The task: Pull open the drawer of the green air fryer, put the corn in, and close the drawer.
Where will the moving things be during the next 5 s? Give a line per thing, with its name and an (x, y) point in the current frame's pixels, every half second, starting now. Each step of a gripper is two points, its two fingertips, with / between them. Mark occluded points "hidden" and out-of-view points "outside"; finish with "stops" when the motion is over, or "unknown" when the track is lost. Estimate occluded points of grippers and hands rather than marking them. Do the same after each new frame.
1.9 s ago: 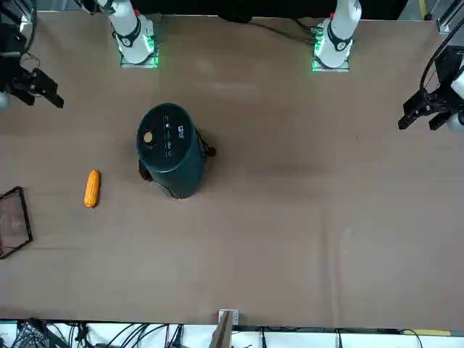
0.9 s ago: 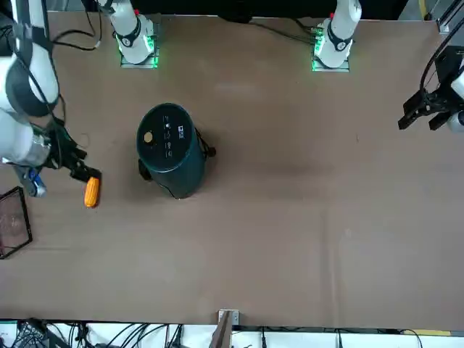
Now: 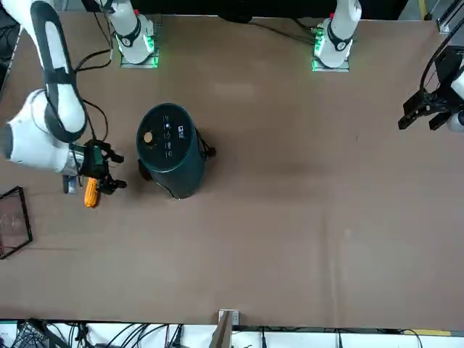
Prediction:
green air fryer drawer: (163, 171) (163, 171) (163, 171) (162, 171) (160, 171) (158, 172) (153, 172) (145, 172) (141, 172) stops
left gripper: (126, 185)/(123, 159) (135, 181)/(133, 156) (143, 178)/(140, 154) (145, 176)/(141, 156) (144, 175)/(141, 159) (143, 175)/(140, 162) (136, 175)/(134, 164) (126, 175)/(125, 165) (121, 178)/(120, 164) (113, 181)/(111, 159) (106, 182)/(104, 160)

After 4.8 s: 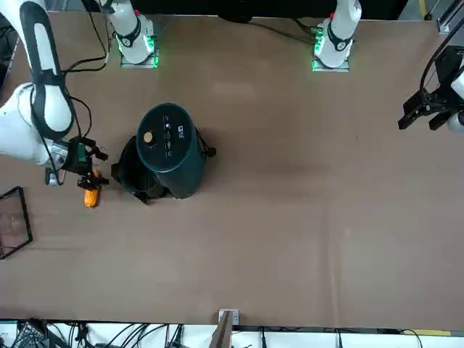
yellow corn cob: (92, 189) (92, 189) (92, 189) (92, 189) (92, 189) (92, 189) (88, 186) (89, 163) (114, 157) (130, 158) (141, 162)
left gripper: (109, 182)/(107, 157) (104, 181)/(101, 164) (99, 181)/(94, 170) (94, 181)/(88, 176) (98, 189)/(94, 184) (101, 191)/(97, 186) (97, 189)/(93, 183) (99, 165)/(92, 159) (122, 159)/(117, 154) (133, 160)/(128, 156) (129, 163)/(123, 158)

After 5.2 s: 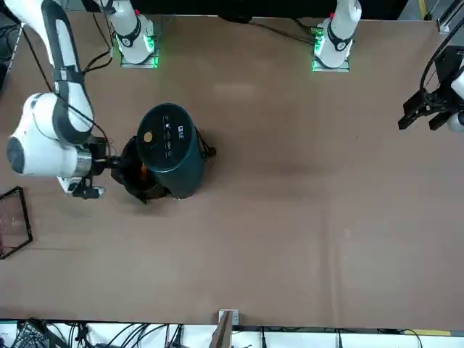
left gripper: (127, 165)/(121, 159) (102, 174)/(88, 161) (97, 182)/(91, 161) (97, 186)/(95, 162) (102, 187)/(101, 163) (109, 187)/(108, 163) (116, 187)/(115, 164) (118, 182)/(117, 166) (119, 179)/(118, 167) (121, 178)/(120, 166) (128, 176)/(127, 164)

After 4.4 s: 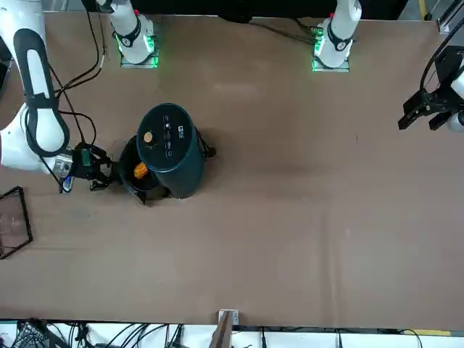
green air fryer drawer: (140, 172) (147, 172) (148, 172) (149, 171) (151, 172) stops
left gripper: (119, 178)/(118, 166) (128, 176)/(127, 165) (129, 175)/(128, 164) (131, 175)/(129, 163) (133, 175)/(132, 163) (136, 175)/(134, 163) stops

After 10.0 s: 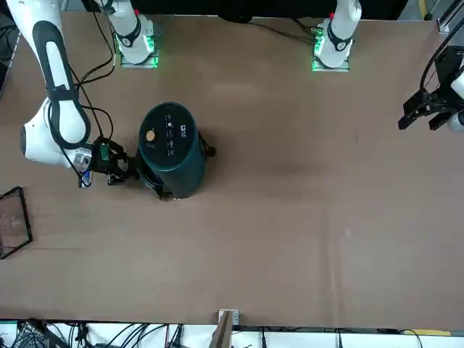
left gripper: (138, 173)/(137, 161) (135, 172)/(134, 160) (133, 172)/(132, 159) (136, 171)/(135, 160) (143, 172)/(142, 160) (148, 173)/(146, 161) (149, 173)/(147, 162) (149, 175)/(147, 162) (146, 184)/(143, 165) (117, 180)/(110, 157) (84, 166)/(71, 146)

